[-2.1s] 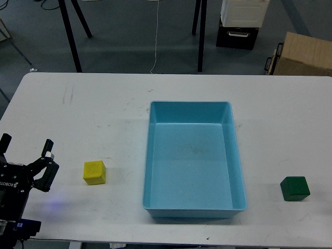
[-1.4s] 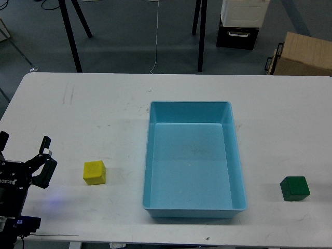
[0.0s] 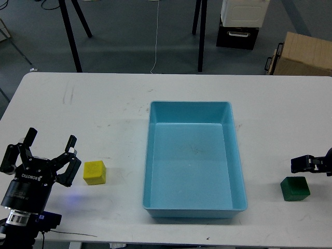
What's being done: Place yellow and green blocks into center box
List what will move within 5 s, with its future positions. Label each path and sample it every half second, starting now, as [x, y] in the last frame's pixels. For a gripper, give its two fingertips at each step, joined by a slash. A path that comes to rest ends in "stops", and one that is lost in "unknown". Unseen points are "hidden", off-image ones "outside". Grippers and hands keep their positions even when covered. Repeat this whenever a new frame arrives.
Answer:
green block: [295, 189] [295, 189] [287, 180] [256, 125] [223, 146] [196, 162] stops
left gripper: [34, 129]/[74, 136] [35, 132]/[74, 139] [35, 132]/[75, 139] [36, 133]/[75, 140] [36, 133]/[76, 140] [37, 133]/[76, 140] [40, 132]/[79, 140] [45, 131]/[83, 139] [43, 128]/[82, 136] [34, 123]/[74, 131] [17, 113]/[58, 120]
right gripper: [293, 171]/[292, 161] [277, 190]/[276, 181] [276, 180]/[275, 172] [247, 125]/[249, 113] [212, 147]/[211, 137] [185, 154]/[182, 144] [188, 92]/[188, 80] [237, 60]/[214, 32] outside outside outside

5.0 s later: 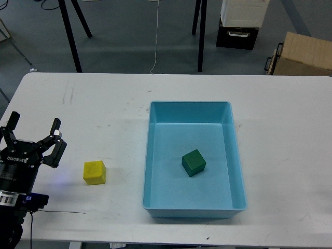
yellow block: [94, 173] [94, 173] [94, 173] [94, 173] [94, 173] [94, 173] [94, 173] [94, 173] [94, 173] [101, 164] [147, 127]
left gripper: [16, 113]/[58, 119] [3, 61]/[9, 77] [35, 7]/[62, 51] [128, 52]/[113, 77] [125, 111]/[125, 121] [106, 146]/[103, 154] [105, 156]/[102, 165] [106, 163]/[102, 174] [108, 164]/[103, 174] [115, 155]/[110, 165] [162, 119]/[156, 129]
right gripper: outside outside outside [331, 150]/[331, 142] [330, 150]/[331, 142] [331, 152]/[331, 144] [331, 154]/[331, 145] [330, 154]/[331, 146] [331, 154]/[331, 146] stops

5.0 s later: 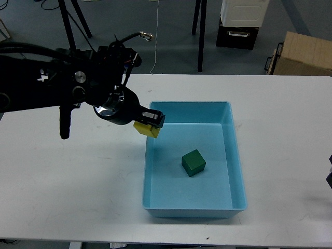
yellow block: [148, 125] [199, 150] [193, 146] [192, 151] [193, 154] stops
left gripper: [164, 118]/[158, 128] [219, 146]/[208, 154] [212, 138]/[202, 149] [211, 140]/[203, 151] [219, 132]/[214, 144] [221, 99]/[220, 113] [104, 2]/[128, 25] [46, 43]/[81, 54] [2, 103]/[46, 110] [17, 146]/[60, 152] [32, 147]/[74, 155]
right gripper: [331, 157]/[331, 148] [330, 158]/[331, 149] [331, 160]/[331, 152] [331, 161]/[331, 153] [331, 162]/[331, 153] [331, 160]/[331, 152] [328, 149]/[331, 141] [324, 147]/[331, 139] [317, 148]/[331, 141] [313, 162]/[331, 155] [307, 170]/[331, 163]

